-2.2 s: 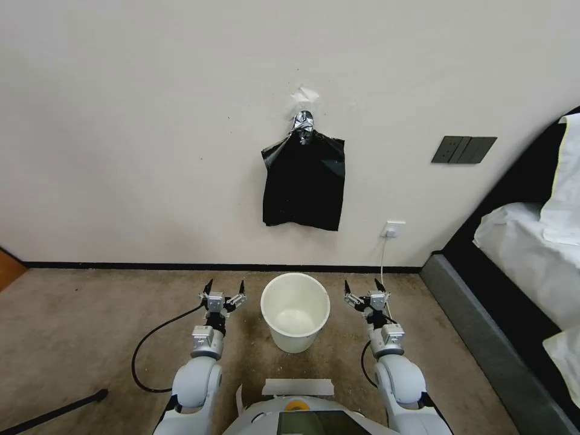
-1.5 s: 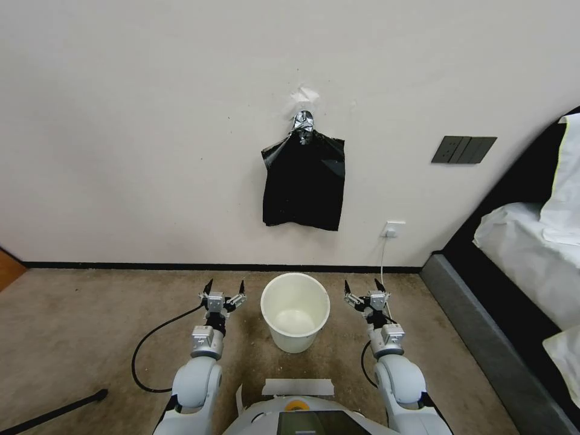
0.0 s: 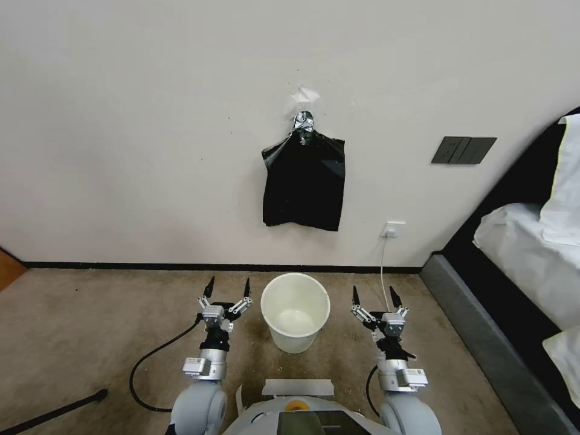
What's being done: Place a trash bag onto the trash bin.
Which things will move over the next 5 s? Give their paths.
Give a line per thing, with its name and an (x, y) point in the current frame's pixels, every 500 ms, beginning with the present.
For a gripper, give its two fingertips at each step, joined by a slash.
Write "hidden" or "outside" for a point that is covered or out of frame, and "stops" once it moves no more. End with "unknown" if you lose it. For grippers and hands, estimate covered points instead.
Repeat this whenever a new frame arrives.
robot's left gripper: (215, 280)/(249, 280) (212, 294)/(246, 295) (211, 297)/(246, 298) (203, 293)/(238, 293) (201, 293)/(236, 292) (198, 292)/(234, 291) (195, 293)/(232, 291) (195, 293)/(231, 291) (195, 293)/(231, 291) (202, 292)/(237, 290) (206, 290)/(241, 289)
robot's right gripper: (388, 286)/(353, 286) (349, 243)/(323, 244) (328, 179)/(314, 165) (316, 155)/(306, 135) (312, 140)/(302, 117) (305, 130)/(294, 108) (305, 127)/(301, 118) (302, 126)/(302, 126) (298, 143)/(298, 143) (293, 190)/(293, 190) (296, 226)/(296, 226)

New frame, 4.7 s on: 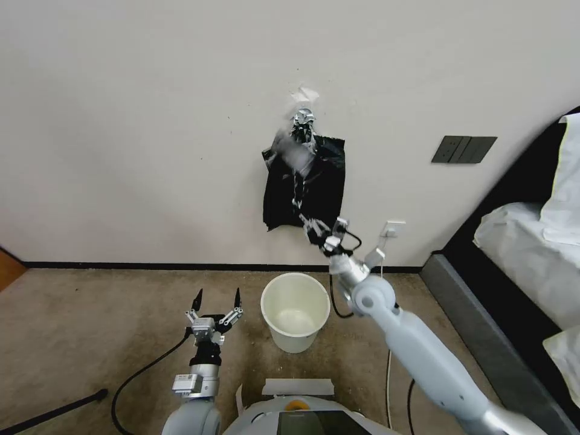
robot's left gripper: (203, 291)/(238, 289) (207, 289)/(242, 289) (208, 288)/(244, 288) (206, 287)/(242, 286) (205, 286)/(241, 286) (208, 287)/(244, 287) (207, 286)/(243, 287) (205, 284)/(242, 285) (204, 282)/(241, 283) (208, 250)/(245, 259) (221, 190)/(256, 213)
robot's right gripper: (294, 206)/(294, 206) (296, 233)/(296, 233) (294, 255)/(294, 255) (300, 251)/(300, 251) (336, 249)/(322, 252) (357, 208)/(323, 225) (333, 190)/(304, 207) (315, 197)/(302, 206) (307, 202)/(307, 202) (315, 183)/(315, 183) (310, 182)/(310, 182)

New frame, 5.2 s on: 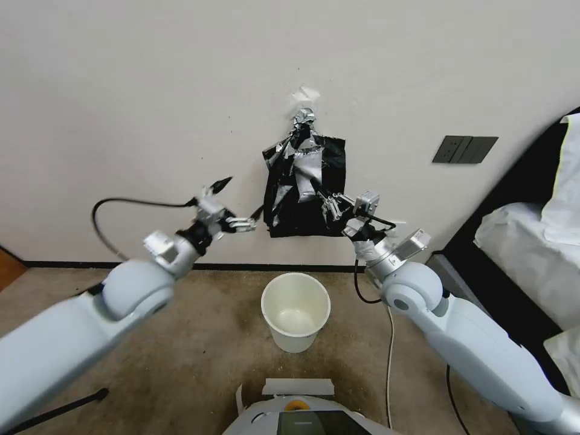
black trash bag: (306, 186) (310, 186) (313, 184) (314, 185) (304, 184) (295, 202) (295, 246) (289, 265) (291, 268) (297, 279) (298, 290)
robot's left gripper: (241, 176)/(273, 202) (279, 162)/(303, 193) (282, 172)/(296, 194) (283, 182)/(286, 187) (271, 180)/(271, 180) (251, 200)/(252, 200) (257, 214)/(257, 215) (256, 232)/(257, 232) (262, 248)/(262, 248) (264, 271)/(264, 271) (261, 290)/(261, 290)
robot's right gripper: (312, 181)/(312, 181) (316, 177)/(316, 177) (318, 173)/(317, 173) (317, 171)/(317, 171) (319, 185)/(319, 185) (317, 208)/(317, 208) (317, 217)/(317, 217) (317, 233)/(317, 233) (323, 247)/(323, 247) (329, 264)/(329, 264) (332, 284)/(332, 284)

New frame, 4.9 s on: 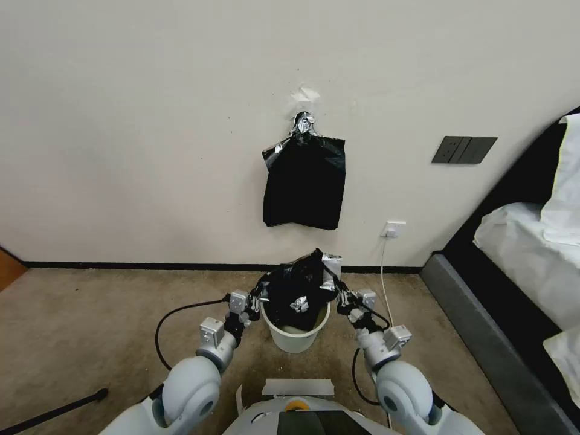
black trash bag: (297, 290) (299, 292) (298, 303) (297, 311) (295, 317) stops
robot's left gripper: (262, 288)/(262, 288) (268, 303)/(268, 303) (255, 313)/(255, 313) (252, 327)/(252, 327) (249, 331)/(249, 331) (248, 326)/(249, 326) (233, 333)/(250, 335) (215, 334)/(247, 336) (209, 302)/(243, 303) (220, 304)/(254, 310) (212, 307)/(249, 312)
robot's right gripper: (333, 279)/(333, 279) (335, 293)/(334, 293) (338, 311)/(337, 311) (337, 323)/(337, 323) (335, 327)/(335, 327) (336, 326)/(335, 326) (350, 337)/(333, 334) (365, 329)/(334, 329) (355, 276)/(328, 283) (342, 261)/(324, 272) (314, 267)/(302, 281)

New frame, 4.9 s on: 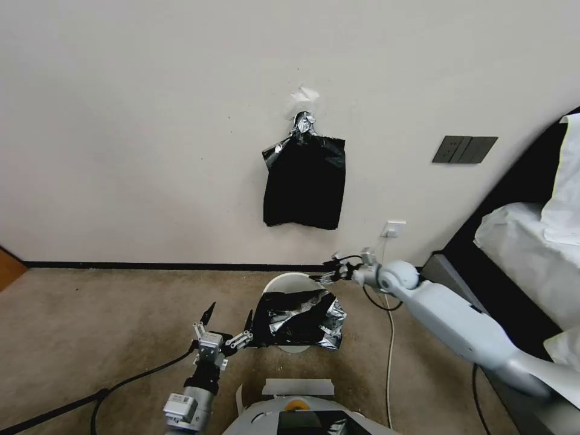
black trash bag: (295, 320) (295, 320) (297, 322) (298, 318) (298, 312) (297, 305) (295, 308) (289, 317) (286, 320) stops
white trash bin: (295, 312) (295, 312) (296, 312) (299, 306) (304, 301) (309, 297) (309, 304) (303, 314) stops
robot's left gripper: (214, 305)/(251, 312) (204, 308)/(241, 312) (205, 306)/(241, 310) (207, 304)/(243, 307) (212, 300)/(247, 304) (210, 297)/(245, 301) (211, 295)/(246, 299) (210, 296)/(245, 300) (213, 297)/(248, 300) (215, 300)/(249, 303) (214, 306)/(249, 311)
robot's right gripper: (318, 265)/(305, 278) (310, 273)/(302, 282) (304, 281)/(302, 283) (309, 279)/(308, 280) (325, 280)/(324, 281) (335, 279)/(334, 279) (340, 295)/(339, 295) (331, 306)/(330, 305) (339, 306)/(328, 302) (323, 284)/(297, 302) (312, 299)/(291, 326)

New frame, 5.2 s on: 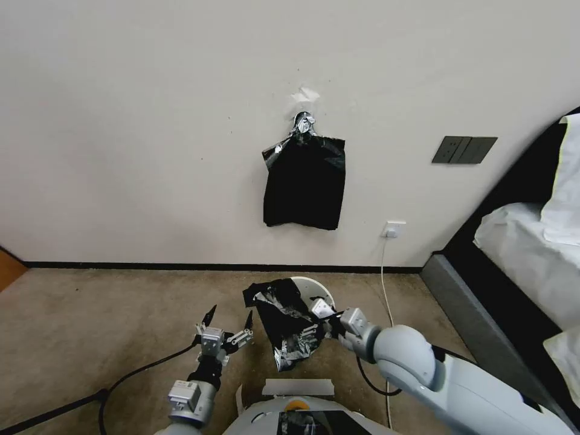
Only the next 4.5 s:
black trash bag: (285, 321) (285, 321) (286, 320) (286, 319) (287, 319) (287, 319) (287, 317) (287, 312) (292, 301) (300, 288)
robot's left gripper: (217, 308)/(251, 312) (216, 309)/(251, 314) (226, 316)/(260, 321) (245, 316)/(276, 320) (257, 314)/(286, 314) (260, 313)/(283, 309) (269, 314)/(277, 313) (270, 310)/(270, 310) (272, 301)/(272, 301) (271, 292)/(272, 292)
robot's right gripper: (309, 299)/(290, 326) (300, 300)/(290, 316) (292, 302)/(292, 302) (297, 295)/(297, 295) (298, 296)/(298, 296) (299, 295)/(299, 296) (299, 294)/(299, 294) (301, 285)/(301, 285) (314, 265)/(314, 265) (338, 271)/(338, 271)

